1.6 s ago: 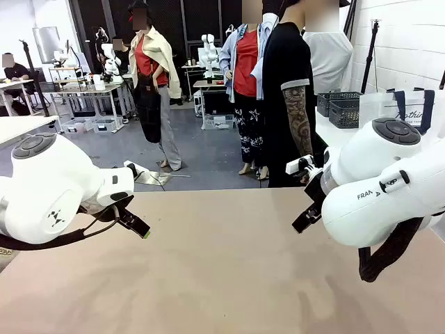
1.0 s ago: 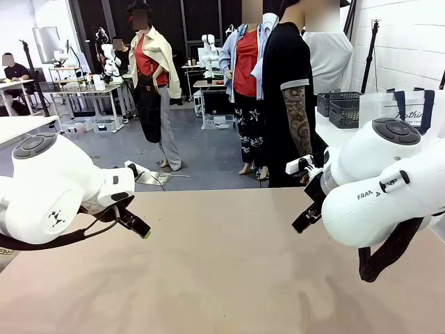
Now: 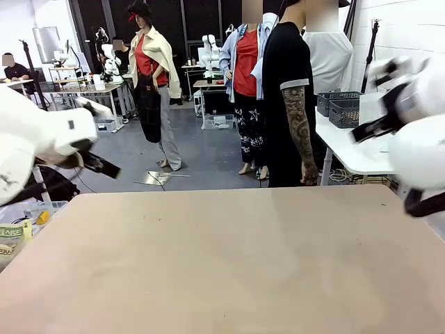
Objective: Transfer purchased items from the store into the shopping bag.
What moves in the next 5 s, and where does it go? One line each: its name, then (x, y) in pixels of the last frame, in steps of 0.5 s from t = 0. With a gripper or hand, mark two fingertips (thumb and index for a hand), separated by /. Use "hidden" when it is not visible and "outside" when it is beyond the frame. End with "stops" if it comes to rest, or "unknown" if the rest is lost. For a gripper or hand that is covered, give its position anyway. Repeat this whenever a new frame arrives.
white tote bag with navy handles: (403, 124) (403, 124) (402, 124) (379, 118) (341, 109) (295, 125) (245, 157) (223, 195) (219, 203) stops
hand on the left: (316, 183)/(311, 192) (334, 156)/(334, 164) (352, 130)/(357, 136) (335, 115)/(342, 121) (296, 108)/(303, 113) (257, 114)/(261, 120) (218, 129)/(216, 137) (217, 139)/(213, 147) (212, 141)/(207, 149) (204, 141)/(199, 150) (190, 170)/(185, 179)
hand on the right: outside outside outside outside (296, 162)/(299, 168) (293, 169)/(296, 175) (287, 179)/(291, 186) (293, 185)/(298, 194) (287, 187)/(292, 196) (277, 188)/(282, 197) (270, 187)/(275, 195)
robot's left gripper: (119, 177)/(92, 164) (52, 152)/(16, 150) (25, 158)/outside (29, 157)/outside stops
robot's right gripper: (390, 131)/(355, 141) outside outside outside stops

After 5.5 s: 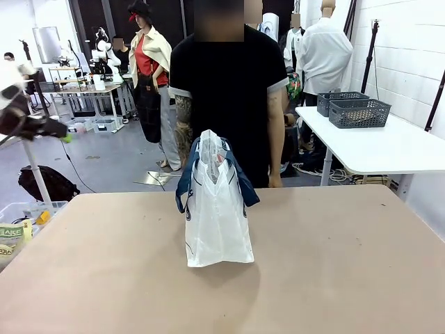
dark gray plastic basket: (359, 113) (359, 113) (359, 113) (359, 113) (359, 113) (359, 113) (359, 113) (360, 113) (361, 113) (357, 110) (336, 114)
hand on the left: (191, 172)/(186, 181) (192, 174)/(188, 183) (225, 178)/(221, 187) (277, 179)/(273, 187) (308, 153)/(308, 161) (350, 111)/(354, 120) (367, 106)/(372, 115) (369, 108)/(374, 116) (366, 105)/(372, 116) (353, 99)/(363, 112) (318, 100)/(330, 113)
hand on the right: (270, 187)/(275, 196) (273, 183)/(276, 190) (275, 176)/(279, 182) outside outside outside outside outside outside (351, 94)/(359, 96) (335, 99)/(343, 99)
robot's left gripper: (70, 139)/(36, 137) (147, 123)/(119, 117) (168, 134)/(141, 130) (181, 133)/(154, 130) (203, 136)/(178, 134) (210, 140)/(185, 139) (214, 145)/(190, 145) (214, 150)/(191, 149) (217, 147)/(194, 147) (215, 148)/(196, 149) (210, 149)/(202, 149)
robot's right gripper: outside (419, 65)/(376, 75) (349, 78)/(316, 91) (335, 86)/(302, 97) (285, 104)/(252, 109) (258, 125)/(226, 127) (250, 135)/(219, 135) (247, 143)/(216, 143) (238, 155)/(207, 155) (240, 156)/(212, 156) (233, 160)/(222, 160)

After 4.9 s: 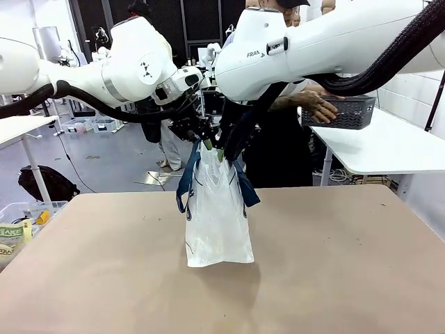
white tote bag with navy handles: (218, 202) (217, 200) (211, 199) (203, 202) (201, 204) (198, 207) stops
dark gray plastic basket: (339, 112) (330, 124) (329, 141) (331, 163) (337, 189) (343, 216) stops
flat brown cardboard piece: hidden (339, 127) (334, 146) (332, 170) (336, 195) (340, 221) (340, 221) (340, 221) (340, 221) (340, 221) (339, 213)
hand on the left: (325, 97)/(337, 111) (301, 108)/(310, 121) (295, 120)/(298, 136) (293, 139)/(292, 159) (295, 161)/(295, 185) (298, 184)/(297, 211) (279, 176)/(270, 200) (212, 170)/(207, 180) (213, 170)/(208, 180) (254, 187)/(259, 196) (312, 204)/(330, 209)
hand on the right: (335, 97)/(344, 98) (337, 107)/(345, 107) (345, 123)/(355, 124) (351, 143)/(362, 146) (359, 167)/(371, 170) (368, 191)/(380, 194) (355, 181)/(365, 190) (306, 178)/(310, 187) (297, 178)/(301, 186) (307, 177)/(312, 184) (319, 175)/(324, 184)
robot's left gripper: (211, 149)/(201, 149) (205, 149)/(205, 149) (184, 147)/(183, 147) (156, 154)/(155, 155) (154, 163)/(154, 163) stops
robot's right gripper: (235, 159)/(220, 159) (230, 163)/(230, 163) (236, 158)/(236, 158) (239, 157)/(238, 157) (234, 161)/(234, 161) stops

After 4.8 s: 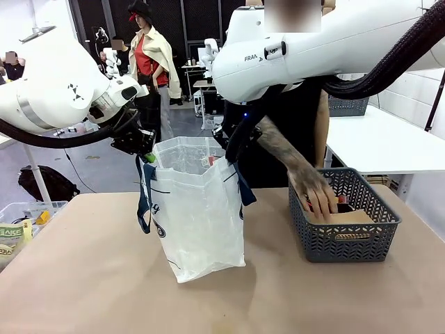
flat brown cardboard piece: (340, 221) (338, 200) (280, 117) (179, 95) hidden hidden hidden hidden hidden hidden hidden
black scissors: (330, 208) hidden (330, 208) (330, 208) (330, 208) (330, 208) (330, 208) (330, 199) (336, 158) (348, 135) (346, 138)
small roll of tape: (331, 200) hidden (331, 200) (331, 200) (331, 200) (331, 200) (332, 200) (332, 201) (331, 205) (332, 199) (338, 168)
hand on the left: (309, 211)/(328, 220) (316, 195)/(334, 193) (254, 94)/(264, 101) (174, 67)/(165, 71) (180, 112)/(173, 119) (197, 117)/(189, 122) (267, 164)/(260, 170) (322, 192)/(316, 200) (322, 163)/(316, 171) (336, 179)/(330, 190) (337, 155)/(334, 167)
hand on the right: (314, 175)/(319, 184) (327, 174)/(332, 183) (328, 177)/(333, 186) (319, 179)/(326, 184) (317, 175)/(323, 184) (316, 171)/(321, 183) (319, 162)/(317, 173) (322, 153)/(315, 164) (329, 143)/(329, 153) (354, 130)/(358, 140) (354, 126)/(356, 145)

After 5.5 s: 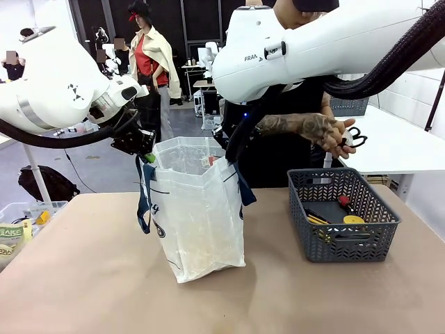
black scissors: (345, 141) (348, 139) (345, 137) (319, 140) (258, 115) (195, 97) (184, 157) hidden hidden hidden hidden
small roll of tape: (343, 138) (344, 135) (340, 133) (315, 135) (254, 111) (192, 94) (185, 159) hidden hidden hidden hidden
yellow and black screwdriver: (323, 223) (319, 218) (313, 200) (292, 145) (244, 124) (195, 107) (182, 161) hidden hidden hidden hidden
yellow utility knife: (317, 220) (316, 219) (316, 219) (316, 219) (316, 219) (316, 219) (316, 219) (316, 219) (316, 219) (318, 216) (318, 211)
hand on the left: (339, 131)/(339, 144) (335, 173)/(329, 184) (329, 192)/(322, 204) (312, 139)/(311, 153) (255, 118)/(250, 133) (201, 104)/(192, 118) (201, 154)/(189, 163) (245, 146)/(235, 156) (288, 137)/(282, 148) (325, 215)/(318, 225) (322, 211)/(316, 219)
hand on the right: (354, 121)/(354, 150) (352, 120)/(355, 148) (347, 119)/(352, 148) (319, 122)/(324, 150) (289, 115)/(288, 141) (281, 108)/(270, 133) (310, 124)/(300, 146) (324, 130)/(317, 150) (339, 136)/(334, 153) (348, 132)/(345, 147) (355, 133)/(353, 148)

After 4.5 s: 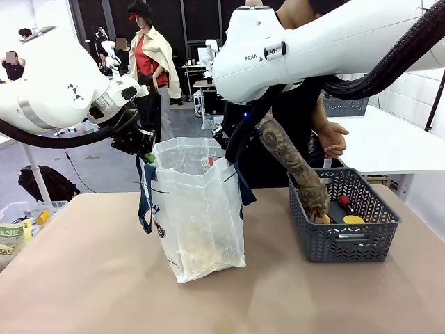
yellow utility knife: (318, 216) (318, 211) (333, 209) (343, 202) (341, 177) hidden (179, 135) hidden hidden hidden hidden
round yellow tape measure: (354, 221) (354, 221) (354, 222) (353, 215) (348, 185) hidden (187, 152) (192, 196) (197, 240) stops
hand on the left: (325, 215)/(318, 225) (322, 211)/(316, 219) (335, 214)/(336, 222) (346, 207)/(350, 218) (330, 161)/(325, 181) (242, 122)/(234, 135) (197, 133)/(181, 146) (217, 123)/(208, 137) (238, 113)/(235, 127) (317, 192)/(323, 201) (331, 229)/(346, 236)
hand on the right: (348, 132)/(345, 147) (355, 133)/(353, 148) (357, 136)/(354, 149) (358, 139)/(354, 150) (352, 144)/(348, 155) (338, 145)/(334, 158) (335, 138)/(332, 153) (334, 134)/(330, 150) (333, 130)/(329, 148) (326, 140)/(319, 155) (323, 162)/(323, 173)

